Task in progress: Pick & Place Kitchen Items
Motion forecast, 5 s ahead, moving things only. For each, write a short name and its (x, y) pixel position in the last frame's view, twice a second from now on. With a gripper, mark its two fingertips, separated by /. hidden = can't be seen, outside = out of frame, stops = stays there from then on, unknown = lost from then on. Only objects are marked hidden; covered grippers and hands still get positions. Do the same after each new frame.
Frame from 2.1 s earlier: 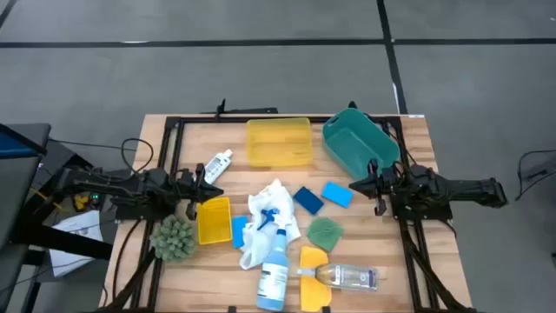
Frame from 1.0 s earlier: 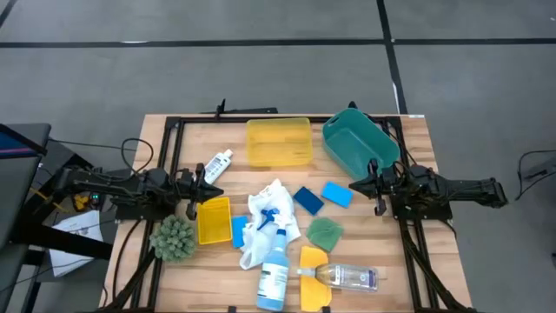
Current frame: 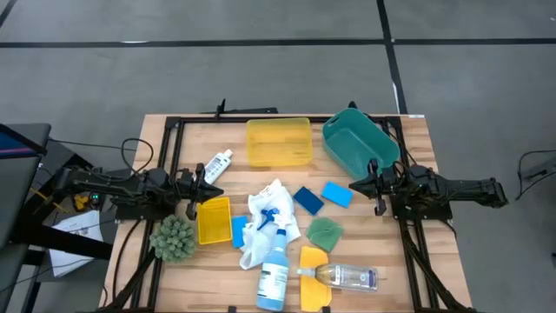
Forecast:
robot's left gripper: (224, 192)/(224, 192) (221, 187)/(221, 187) (214, 181)/(214, 181) (207, 177)/(207, 178) (211, 174)/(209, 184) (219, 167)/(219, 182) (212, 159)/(213, 181) (211, 160)/(211, 184) (211, 161)/(210, 185) (220, 159)/(220, 183) (219, 97)/(237, 115)
robot's right gripper: (348, 186)/(348, 186) (364, 169)/(364, 169) (388, 159)/(388, 159) (386, 161)/(386, 161) (370, 169)/(369, 168) (363, 174)/(359, 162) (360, 199)/(351, 187) (363, 198)/(355, 185) (360, 193)/(355, 179) stops

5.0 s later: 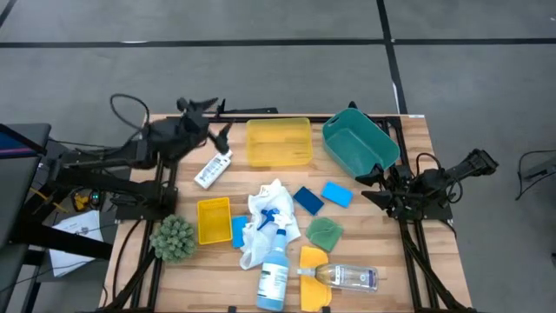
robot's left gripper: (219, 97)/(237, 115) (213, 64)/(232, 78) (216, 91)/(231, 104) (217, 117)/(230, 130) (215, 134)/(228, 146) (222, 139)/(234, 150) (222, 142)/(233, 153) (223, 143)/(233, 153) (224, 146)/(234, 156) stops

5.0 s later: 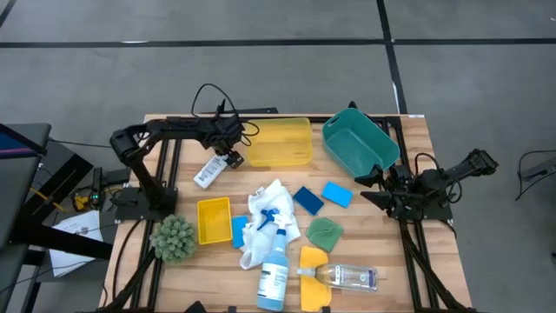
small white bottle: (213, 169) (211, 168) (210, 166) (210, 158) (212, 154) (223, 153) (227, 158) (230, 167) (235, 175) (238, 182) (240, 183)
robot's left gripper: (225, 149)/(233, 158) (228, 151)/(231, 155) (229, 149)/(232, 153) (226, 133)/(230, 137) (221, 126)/(225, 130) (226, 131)/(229, 136) (223, 141)/(226, 146) (230, 152)/(232, 157) (235, 159)/(236, 165) (239, 166)/(240, 172) (242, 167)/(242, 174)

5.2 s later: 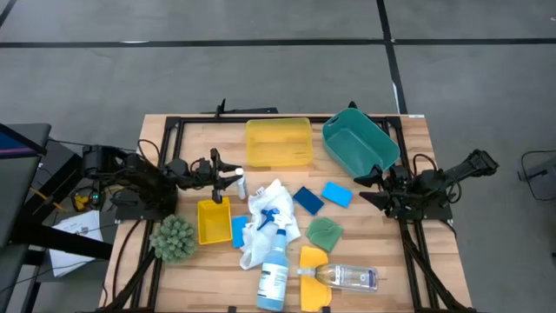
robot's left gripper: (242, 168)/(243, 175) (242, 167)/(244, 176) (242, 164)/(244, 178) (241, 161)/(243, 179) (232, 153)/(232, 173) (242, 124)/(243, 146) (245, 146)/(244, 166) (246, 161)/(244, 183) (247, 162)/(246, 182) (241, 162)/(241, 181) (239, 166)/(239, 182)

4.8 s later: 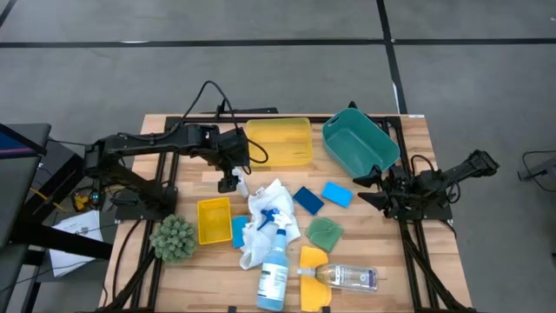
small white bottle: (241, 183) (241, 183) (241, 183) (242, 182) (244, 181) (244, 179) (251, 168) (264, 151) (279, 132) (288, 126) (280, 125)
robot's left gripper: (240, 164)/(240, 181) (239, 168)/(239, 183) (240, 168)/(240, 181) (240, 170)/(240, 177) (242, 169)/(242, 175) (239, 166)/(239, 173) (242, 158)/(242, 164) (264, 137)/(263, 143) (277, 118)/(277, 123) (290, 113)/(289, 119) (277, 113)/(277, 118)

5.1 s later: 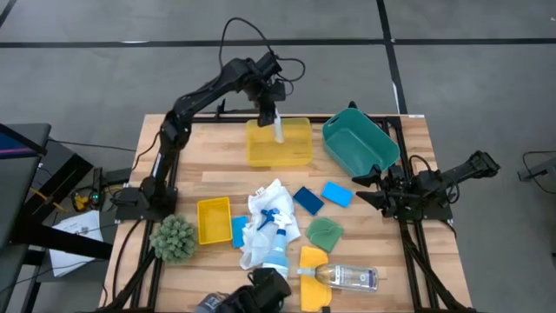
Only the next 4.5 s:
small white bottle: (277, 125) (271, 125) (268, 125) (265, 126) (262, 125) stops
robot's left gripper: (276, 112)/(276, 118) (269, 113)/(270, 117) (267, 109)/(268, 114) (264, 107)/(265, 112) (252, 111)/(254, 115) (253, 111)/(255, 115) (256, 115)/(258, 119) stops

